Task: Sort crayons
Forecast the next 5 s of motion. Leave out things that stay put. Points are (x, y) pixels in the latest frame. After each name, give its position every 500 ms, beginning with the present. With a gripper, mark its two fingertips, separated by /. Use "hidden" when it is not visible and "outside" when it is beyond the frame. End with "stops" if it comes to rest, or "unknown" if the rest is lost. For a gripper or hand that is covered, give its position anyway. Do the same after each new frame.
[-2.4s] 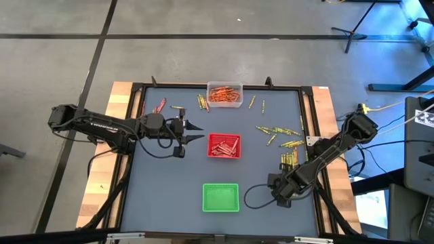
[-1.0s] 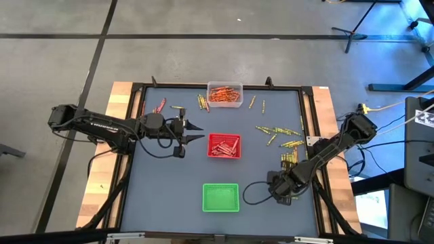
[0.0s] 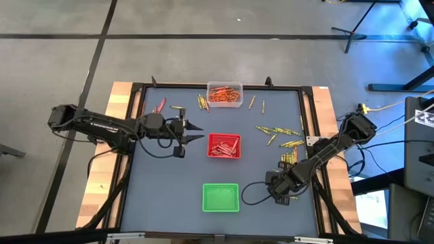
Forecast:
robot's right gripper: (278, 188)/(278, 184) (272, 185)/(272, 185) (253, 165)/(253, 164) (232, 150)/(232, 149) (227, 152)/(227, 148) (246, 162)/(246, 155) (270, 182)/(270, 175) (277, 188)/(278, 182) (275, 189)/(277, 183) (276, 184)/(276, 184) (270, 183)/(270, 183)

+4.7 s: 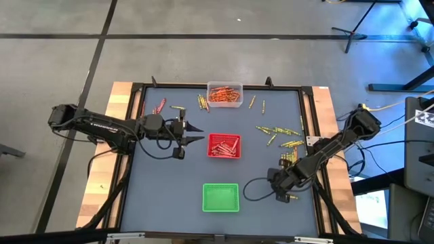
robot's left gripper: (205, 132)/(204, 137) (205, 132)/(204, 137) (205, 132)/(204, 137) (205, 132)/(204, 137) (205, 132)/(204, 137) (204, 127)/(204, 132) (186, 102)/(189, 106) (168, 98)/(175, 101) (160, 95)/(166, 98) (165, 100)/(170, 103) (162, 105)/(168, 108)
robot's right gripper: (276, 185)/(276, 184) (262, 176)/(262, 175) (241, 149)/(241, 148) (224, 142)/(224, 141) (224, 147)/(225, 141) (245, 143)/(245, 135) (252, 140)/(253, 133) (250, 131)/(252, 124) (250, 126)/(253, 118) (253, 115)/(256, 108) (252, 117)/(255, 109)

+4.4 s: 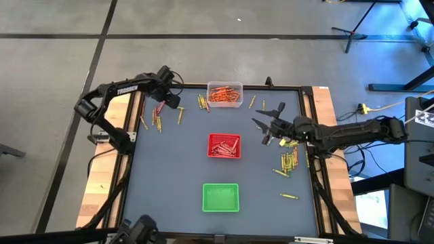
red crayon: (161, 106) (161, 106) (161, 106) (161, 106) (163, 107) hidden hidden (221, 142) stops
robot's left gripper: (165, 99)/(171, 102) (163, 105)/(168, 108) (162, 105)/(167, 108) (166, 107)/(167, 108) (169, 108)/(169, 108) (189, 108)/(189, 108) (214, 127)/(215, 128) (220, 139)/(221, 142) (207, 117)/(210, 122) (179, 98)/(184, 101) (163, 98)/(167, 100)

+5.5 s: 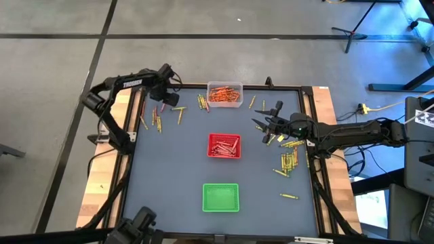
red crayon: (163, 105) (164, 105) (165, 106) hidden hidden hidden hidden hidden (226, 145) stops
robot's left gripper: (162, 101)/(167, 103) (164, 104)/(167, 106) (165, 105)/(166, 105) (170, 105)/(170, 105) (194, 111)/(194, 111) (215, 130)/(215, 130) (228, 143)/(228, 143) (227, 143)/(227, 147) (206, 117)/(209, 124) (169, 99)/(175, 103) (155, 103)/(161, 106)

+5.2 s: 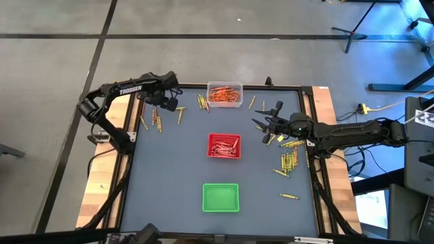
robot's left gripper: (155, 104)/(161, 106) (153, 106)/(159, 107) (154, 106)/(159, 107) (155, 107)/(160, 109) (159, 110)/(161, 110) (159, 110)/(159, 110) (166, 105)/(166, 105) (201, 113)/(201, 113) (224, 131)/(224, 131) (230, 139)/(231, 141) (220, 125)/(222, 131)

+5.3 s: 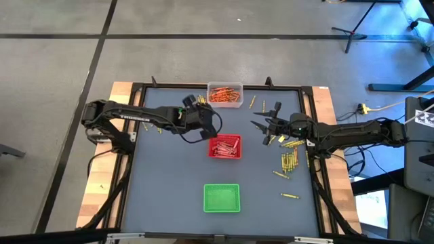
red crayon: (206, 105) hidden hidden hidden hidden hidden hidden hidden hidden hidden (220, 144)
cluster of yellow crayons: (201, 102) hidden hidden hidden hidden hidden hidden hidden hidden (191, 101) (191, 101)
robot's left gripper: (208, 108)/(211, 114) (203, 101)/(207, 105) (205, 109)/(208, 113) (206, 104)/(209, 108) (206, 107)/(210, 111) (203, 107)/(207, 111) (200, 105)/(204, 108) (202, 107)/(203, 107) (206, 114)/(207, 115) (221, 137)/(221, 138) (221, 139)/(221, 142)

